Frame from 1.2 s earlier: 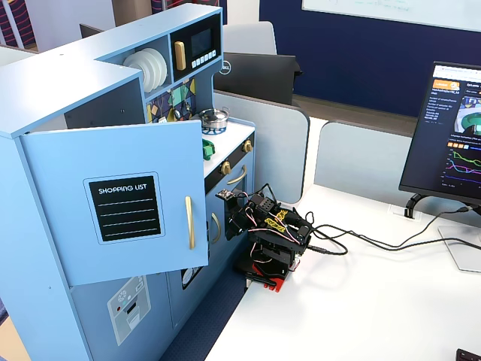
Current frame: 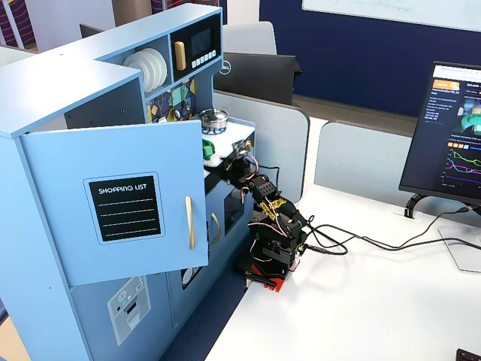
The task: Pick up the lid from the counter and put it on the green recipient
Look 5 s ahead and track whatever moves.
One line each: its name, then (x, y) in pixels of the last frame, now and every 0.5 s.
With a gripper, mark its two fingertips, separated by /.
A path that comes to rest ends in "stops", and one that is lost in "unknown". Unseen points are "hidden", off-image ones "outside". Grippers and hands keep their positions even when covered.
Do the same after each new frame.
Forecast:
green lid: (201, 149) (201, 149) (201, 149) (201, 149) (201, 149) (201, 149) (201, 149) (198, 142) (191, 133) (177, 133) hidden
black robot gripper: (204, 168)/(210, 165) (204, 152)/(229, 141) (201, 157)/(225, 146) (198, 154)/(220, 144) (194, 153)/(213, 144) (191, 153)/(207, 146) (189, 153)/(200, 148) (189, 147)/(196, 143) (186, 137)/(192, 134) (179, 137)/(184, 134) (175, 143)/(180, 140)

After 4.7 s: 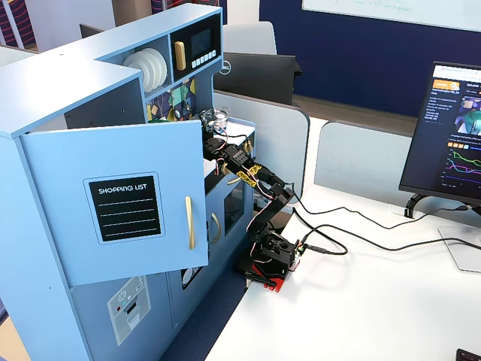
black robot gripper: (176, 137)/(181, 134) (174, 147)/(180, 144) (173, 150)/(179, 147) (173, 155)/(183, 149) (174, 157)/(187, 150) (179, 158)/(193, 150) (192, 170)/(202, 160) (206, 201)/(210, 190) (215, 224)/(217, 221) (223, 235)/(225, 232) (229, 243)/(232, 241)

